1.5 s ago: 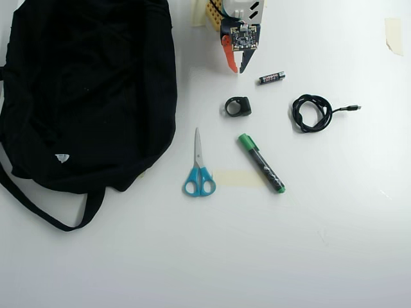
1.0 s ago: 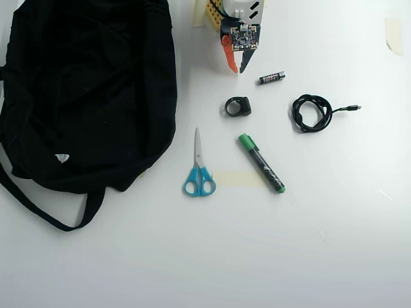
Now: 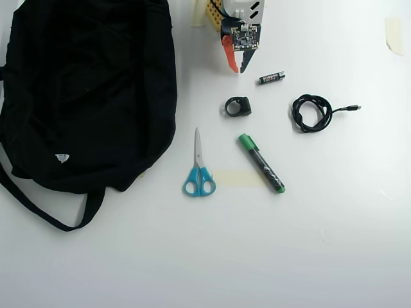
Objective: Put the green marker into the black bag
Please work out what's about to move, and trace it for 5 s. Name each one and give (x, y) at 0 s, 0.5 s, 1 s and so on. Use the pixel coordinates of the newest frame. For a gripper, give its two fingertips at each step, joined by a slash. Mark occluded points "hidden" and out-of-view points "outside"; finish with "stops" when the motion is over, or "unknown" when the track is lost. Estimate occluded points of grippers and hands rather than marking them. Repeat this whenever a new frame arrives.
gripper: (242, 75)/(242, 75) (250, 81)/(250, 81) (271, 108)/(271, 108) (267, 162)/(267, 162) (258, 180)/(258, 180) (251, 179)/(251, 179) (245, 139)/(245, 139) (266, 115)/(266, 115) (282, 100)/(281, 100) (277, 102)/(277, 102) (272, 111)/(264, 121)

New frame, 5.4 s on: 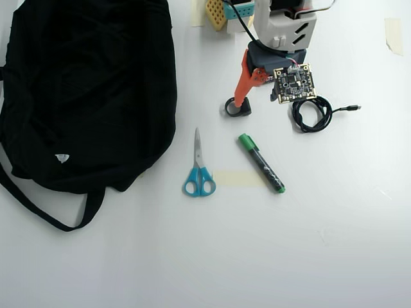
gripper: (274, 115)/(263, 128) (264, 120)/(256, 134) (255, 126)/(246, 140) (254, 129)/(250, 138) (243, 149)/(237, 158) (255, 142)/(248, 151) (259, 140)/(253, 149) (261, 147)/(255, 160) (273, 160)/(267, 174) (281, 159)/(276, 173) (275, 163)/(270, 176)

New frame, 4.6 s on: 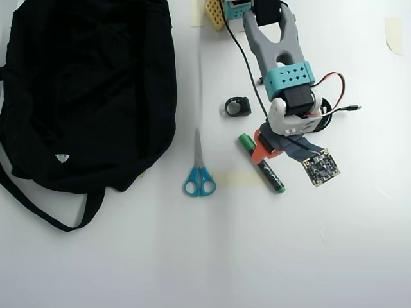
green marker: (261, 163) (261, 163) (261, 163) (261, 163) (261, 163) (265, 162) (266, 161) (268, 158) (271, 148) (273, 137) (266, 123)
gripper: (281, 161)/(275, 175) (273, 163)/(267, 176) (273, 166)/(267, 179) (272, 166)/(266, 179) (271, 165)/(266, 178) (270, 165)/(268, 170) (271, 165)/(269, 169) (271, 166)/(269, 169) (277, 154)/(275, 158) (280, 148)/(279, 152) (278, 132)/(277, 136)

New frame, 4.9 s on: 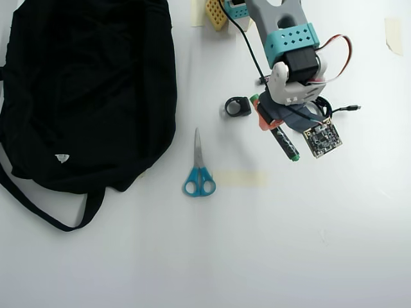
green marker: (275, 128) (230, 103) (185, 79) (146, 55) (113, 60) (93, 63) stops
gripper: (279, 136)/(277, 139) (258, 118)/(256, 121) (209, 95)/(205, 97) (134, 50)/(129, 48) (64, 47)/(59, 44) (92, 67)/(87, 65) (235, 98)/(235, 98) (232, 82)/(232, 82) (232, 77)/(232, 77) stops

